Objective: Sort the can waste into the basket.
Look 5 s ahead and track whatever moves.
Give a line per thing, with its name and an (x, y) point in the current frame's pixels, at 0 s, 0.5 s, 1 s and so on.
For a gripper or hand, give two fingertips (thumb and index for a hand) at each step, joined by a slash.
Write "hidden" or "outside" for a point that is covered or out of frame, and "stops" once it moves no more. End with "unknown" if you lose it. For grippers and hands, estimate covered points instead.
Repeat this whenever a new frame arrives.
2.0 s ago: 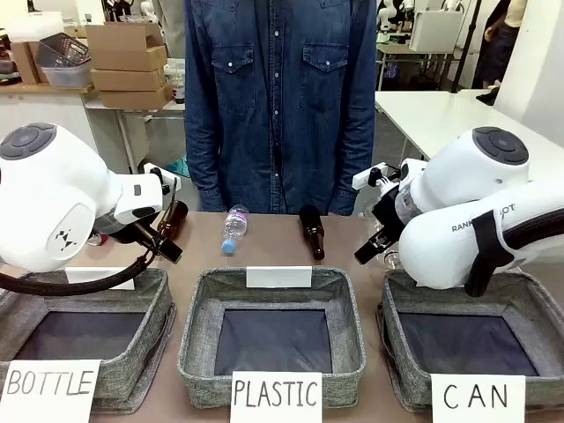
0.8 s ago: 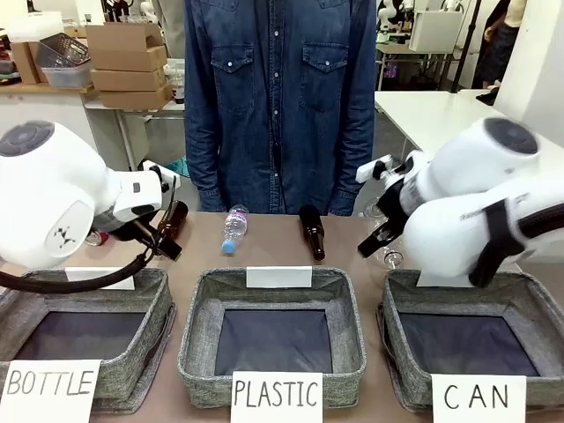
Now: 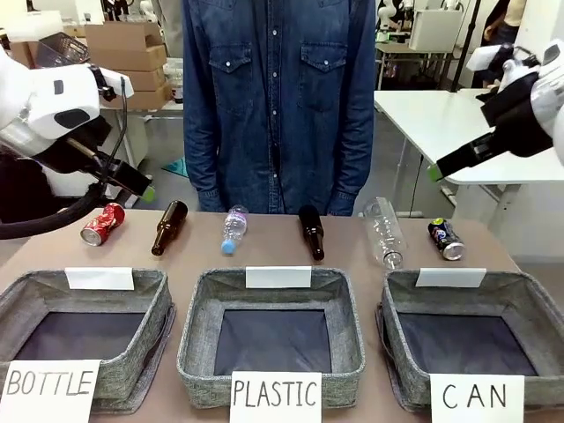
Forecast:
brown glass bottle: (170, 226) (170, 226) (170, 226) (170, 226) (170, 226) (198, 179) (244, 102) (262, 71) (197, 167) (115, 287) (80, 334)
hand on the left: outside outside outside outside (183, 228)/(161, 231) (202, 178)/(192, 184) (233, 95)/(244, 105) (245, 61)/(264, 72) (193, 155)/(201, 167) (127, 273)/(122, 286) (133, 287)/(124, 298)
robot's left gripper: (151, 196)/(115, 178) (96, 153)/(98, 168) (1, 136)/(39, 183) (11, 141)/(42, 189) (7, 142)/(40, 190) stops
robot's right gripper: (468, 161)/(432, 174) (476, 189)/(461, 171) (525, 180)/(531, 133) (524, 184)/(531, 136) (516, 211)/(492, 185) (536, 219)/(499, 208) (518, 211)/(479, 210) (469, 224)/(436, 222) (458, 246)/(425, 244) (454, 246)/(428, 244) (448, 245)/(433, 244)

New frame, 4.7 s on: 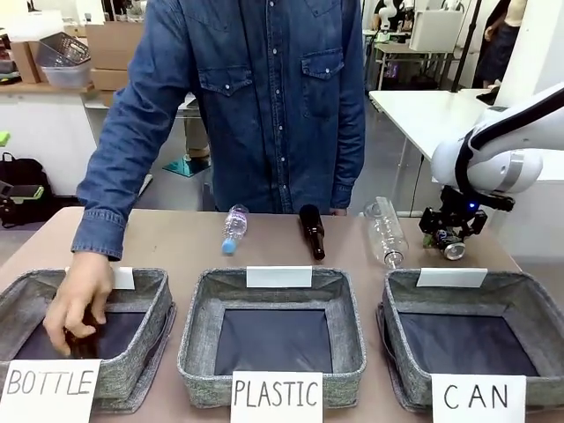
black soda can: (447, 239) (448, 238) (448, 237) (478, 209) (526, 227) (528, 255) (531, 259) (497, 317) (480, 345) stops
brown glass bottle: (312, 230) (312, 230) (312, 230) (312, 230) (312, 230) (312, 230) (312, 230) (312, 230) (312, 230) (298, 164) (282, 100)
hand on the left: (101, 321)/(91, 333) (154, 264)/(146, 275) (207, 207)/(201, 217) outside outside outside outside outside outside outside (227, 210)/(220, 221)
hand on the right: (332, 216)/(337, 225) outside outside outside outside outside outside (319, 188)/(322, 204) (307, 212)/(320, 223) (288, 154)/(290, 175) (287, 87)/(263, 103)
robot's right gripper: (444, 248)/(435, 247) (441, 245)/(441, 245) (449, 245)/(434, 244) (473, 219)/(458, 217) (526, 231)/(521, 234) (518, 263)/(531, 277) (519, 260)/(544, 283) (521, 252)/(553, 279) (521, 250)/(556, 276) (526, 220)/(553, 196) (498, 185)/(499, 136)

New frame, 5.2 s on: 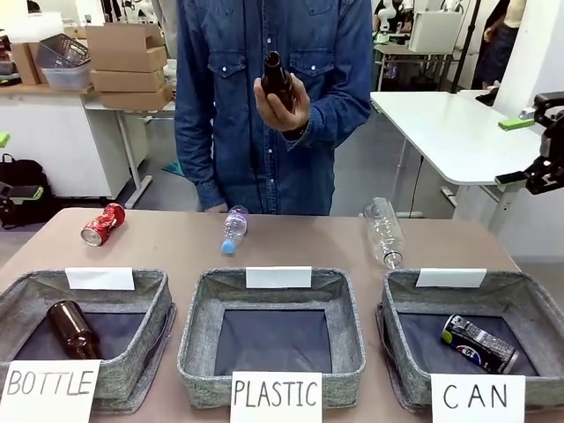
brown glass bottle: (278, 86) (273, 77) (256, 55) (217, 109) (169, 219) (121, 329) (115, 323) stops
hand on the left: (227, 210)/(220, 221) (246, 101)/(259, 127) (242, 52)/(267, 69) (212, 110)/(226, 121) (174, 215)/(167, 229) (137, 319)/(108, 338) (150, 281)/(125, 298) (218, 183)/(211, 191) outside outside (217, 210)/(207, 216)
hand on the right: (292, 75)/(257, 81) (289, 69)/(260, 92) (292, 106)/(266, 124) (301, 151)/(283, 161) (313, 183)/(307, 192) (325, 215)/(331, 222) (324, 216)/(330, 224) (320, 217)/(327, 226) (312, 215)/(319, 223) stops
robot's left gripper: (6, 142)/(39, 189) (6, 142)/(39, 190) (6, 142)/(39, 190) outside outside outside outside outside (34, 192)/(13, 204) (48, 199)/(25, 206) (84, 186)/(50, 187)
robot's right gripper: (498, 181)/(500, 130) (494, 190)/(494, 142) stops

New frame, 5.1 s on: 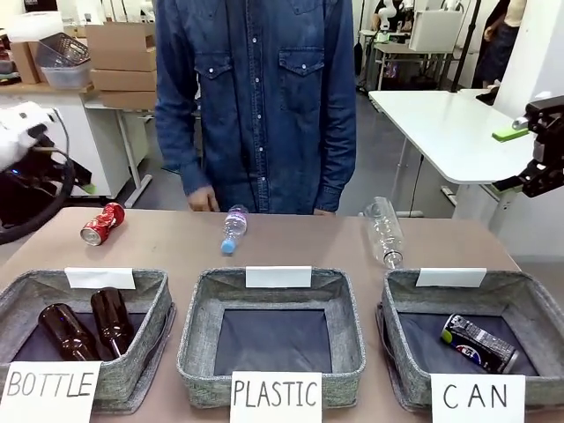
crushed red can: (103, 224) (103, 224) (103, 224) (102, 223) (97, 219) (76, 217) (39, 227) (2, 236) (13, 224) (25, 211) (240, 217)
small blue-capped plastic bottle: (234, 228) (234, 228) (233, 222) (239, 155) (247, 77) (252, 114) (257, 229) (263, 345) (256, 345) (249, 345) (249, 345)
hand on the left: (217, 210)/(207, 216) (240, 222)/(228, 226) (247, 216)/(229, 225) (236, 144)/(228, 163) (226, 75)/(239, 85) (237, 107)/(250, 118) (254, 211)/(264, 237) (271, 315)/(278, 355) (259, 254)/(258, 280) (247, 193)/(239, 205) outside
hand on the right: (315, 217)/(322, 225) outside outside outside outside outside outside (330, 216)/(337, 224) outside outside outside
robot's left gripper: (93, 193)/(59, 192) (112, 223)/(81, 218) (115, 227)/(87, 223) (110, 231)/(91, 228) (108, 230)/(94, 228) (87, 205)/(71, 205) outside outside outside outside/(4, 231) (226, 244)/(225, 221)
robot's right gripper: (496, 188)/(496, 140) (496, 188)/(496, 140) (496, 188)/(496, 140) (496, 188)/(496, 140) (496, 188)/(496, 140) (496, 188)/(496, 140) (496, 188)/(496, 140) (496, 188)/(496, 140) (496, 188)/(496, 140) (515, 187)/(513, 138) outside

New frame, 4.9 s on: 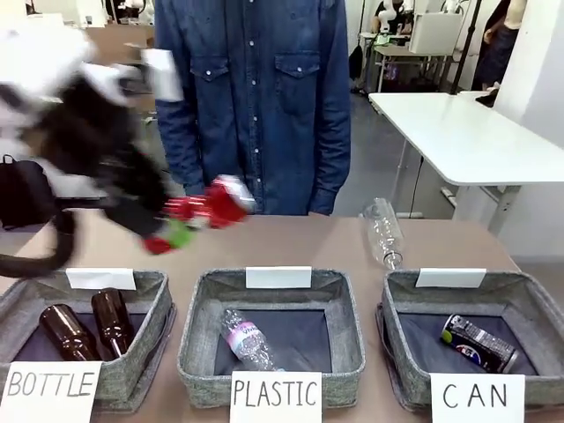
crushed red can: (197, 214) (411, 229) (473, 264) (466, 290) (456, 335) (452, 347) stops
small blue-capped plastic bottle: (249, 345) (249, 345) (249, 345) (249, 345) (249, 345) (249, 345) (249, 345) (249, 345) (249, 345) (242, 339) (235, 334)
large clear plastic bottle: (384, 232) (384, 232) (384, 232) (384, 232) (384, 232) (348, 200) (291, 123) (285, 68) (285, 97) (285, 176) (284, 255)
hand on the right: outside (307, 214)/(314, 223) (309, 216)/(316, 224) (316, 215)/(323, 220) (363, 204)/(380, 209) (347, 175)/(357, 200) (307, 106)/(281, 151) (311, 70)/(256, 84) (312, 92)/(258, 120) (303, 135)/(277, 164) (293, 177)/(295, 207)
robot's left gripper: (167, 237)/(169, 216) (398, 249)/(396, 227) (473, 282)/(467, 263) (468, 280)/(459, 248) (466, 282)/(456, 246) (434, 279)/(426, 246) (254, 228)/(248, 207) (63, 200)/(65, 212) outside outside/(13, 187) outside/(8, 188)
robot's right gripper: outside outside outside outside outside outside outside/(561, 141) (492, 168)/(490, 114) (484, 182)/(477, 127) stops

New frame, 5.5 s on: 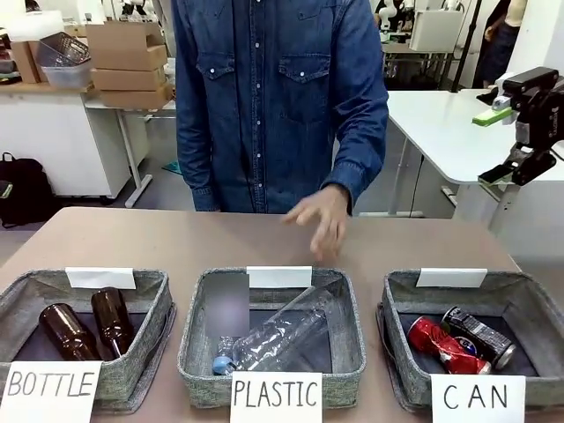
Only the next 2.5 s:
hand on the right: (284, 220)/(314, 251) (306, 214)/(316, 220) (307, 214)/(314, 223) (310, 216)/(317, 225) (312, 218)/(319, 226) outside

